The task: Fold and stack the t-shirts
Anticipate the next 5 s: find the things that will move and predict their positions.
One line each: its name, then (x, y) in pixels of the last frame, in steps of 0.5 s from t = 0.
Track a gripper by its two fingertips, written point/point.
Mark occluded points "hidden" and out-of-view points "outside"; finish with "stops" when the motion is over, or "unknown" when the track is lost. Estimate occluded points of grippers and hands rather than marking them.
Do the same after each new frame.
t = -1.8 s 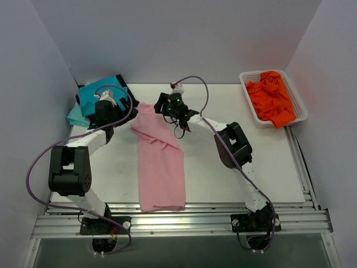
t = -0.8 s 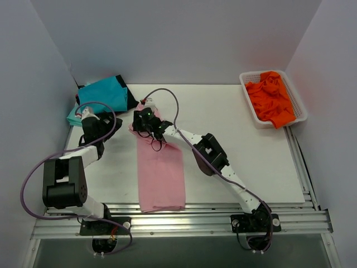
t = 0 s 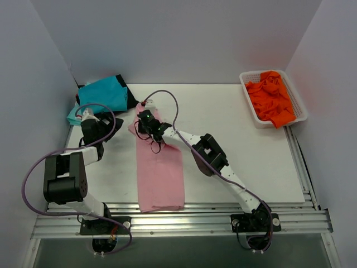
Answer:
left gripper: (123, 121)/(113, 114) (123, 121)/(113, 114) (123, 121)/(113, 114) (125, 120)/(115, 113) (128, 118)/(117, 112) (136, 116)/(123, 111) (144, 146)/(130, 142) (147, 173)/(136, 165) (147, 181)/(135, 171) (151, 181)/(140, 170) (155, 178)/(143, 168)
right gripper: (139, 131)/(141, 132) (152, 119)/(155, 121) (167, 112)/(169, 114) (175, 109)/(178, 111) (172, 107)/(186, 111) (185, 113)/(209, 119) (177, 170)/(201, 174) (174, 193)/(198, 194) (181, 197)/(201, 199) (187, 195)/(200, 195) (194, 192)/(206, 195)

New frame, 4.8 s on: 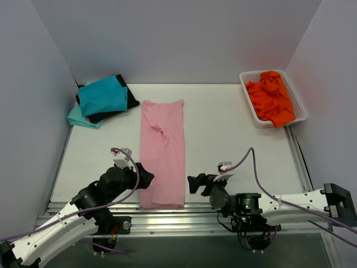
left gripper: (154, 176)/(142, 167) (154, 180)/(139, 174) (147, 182)/(128, 183) (143, 182)/(125, 187) (149, 186)/(131, 193) (147, 187)/(130, 193) (154, 193)/(124, 196) (151, 193)/(120, 195) (148, 193)/(118, 195) (148, 194)/(117, 196) (148, 198)/(124, 198)
right gripper: (191, 192)/(204, 194) (191, 197)/(204, 199) (184, 200)/(197, 201) (183, 196)/(196, 197) (182, 195)/(195, 196) (181, 195)/(194, 196) (176, 200)/(189, 201) (177, 205)/(190, 206) (175, 208)/(187, 209) (181, 204)/(183, 207) (184, 202)/(187, 205)

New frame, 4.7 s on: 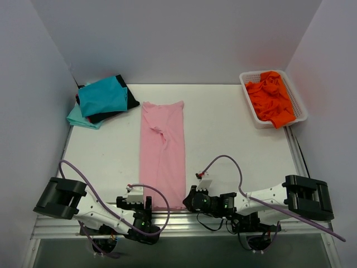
pink t-shirt: (162, 156) (163, 156) (163, 156) (163, 155) (160, 150) (158, 144) (159, 144) (157, 143) stops
left gripper: (149, 197)/(119, 197) (148, 199)/(129, 199) (146, 201)/(140, 201) (147, 201)/(143, 200) (144, 191)/(140, 190) (141, 164)/(138, 163) (146, 154)/(143, 152) (141, 146)/(138, 144) (141, 139)/(135, 131) (138, 125)/(125, 116) (140, 153)/(127, 141)
right gripper: (184, 203)/(186, 206) (185, 201)/(187, 204) (186, 199)/(187, 201) (186, 194)/(188, 197) (187, 180)/(188, 183) (184, 159)/(186, 161) (185, 154)/(186, 157) (179, 145)/(180, 148) (172, 138)/(181, 141) (172, 138)/(191, 142) (171, 161)/(191, 165)

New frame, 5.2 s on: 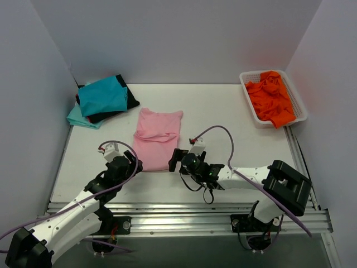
pink t-shirt: (157, 141) (157, 141) (157, 141) (161, 142) (172, 149) (182, 152) (185, 151) (187, 147) (187, 144) stops
left gripper: (142, 166)/(129, 152) (142, 168)/(128, 153) (144, 168)/(131, 153) (140, 165)/(136, 160) (147, 169)/(144, 167) (156, 160)/(154, 157) (164, 144)/(162, 141) (175, 116)/(169, 105) (165, 105)/(154, 86) (163, 145)/(153, 126) (173, 144)/(160, 127)
right gripper: (171, 171)/(190, 174) (163, 170)/(178, 173) (162, 169)/(176, 172) (170, 167)/(174, 170) (183, 166)/(185, 168) (193, 166)/(195, 169) (199, 155)/(206, 159) (205, 130)/(220, 136) (213, 117)/(227, 123) (220, 121)/(235, 129) (224, 127)/(238, 135)

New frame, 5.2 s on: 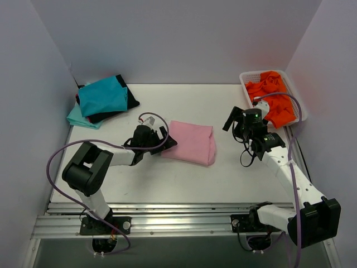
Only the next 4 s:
pink t-shirt: (190, 143) (202, 142) (193, 129) (170, 106) (143, 96) (110, 88) (107, 92) (100, 96) (100, 96)
left gripper: (176, 143)/(163, 127) (183, 146)/(179, 141) (176, 127)/(174, 124) (158, 93)/(156, 90) (130, 82)/(128, 79) (92, 77)/(90, 74) (88, 88)/(84, 83) (78, 101)/(66, 89) (99, 87)/(79, 67)
right gripper: (225, 130)/(239, 137) (223, 131)/(237, 138) (222, 133)/(236, 140) (220, 134)/(234, 141) (218, 135)/(232, 141) (216, 136)/(230, 142) (213, 137)/(227, 143) (210, 139)/(224, 144) (210, 139)/(224, 144)

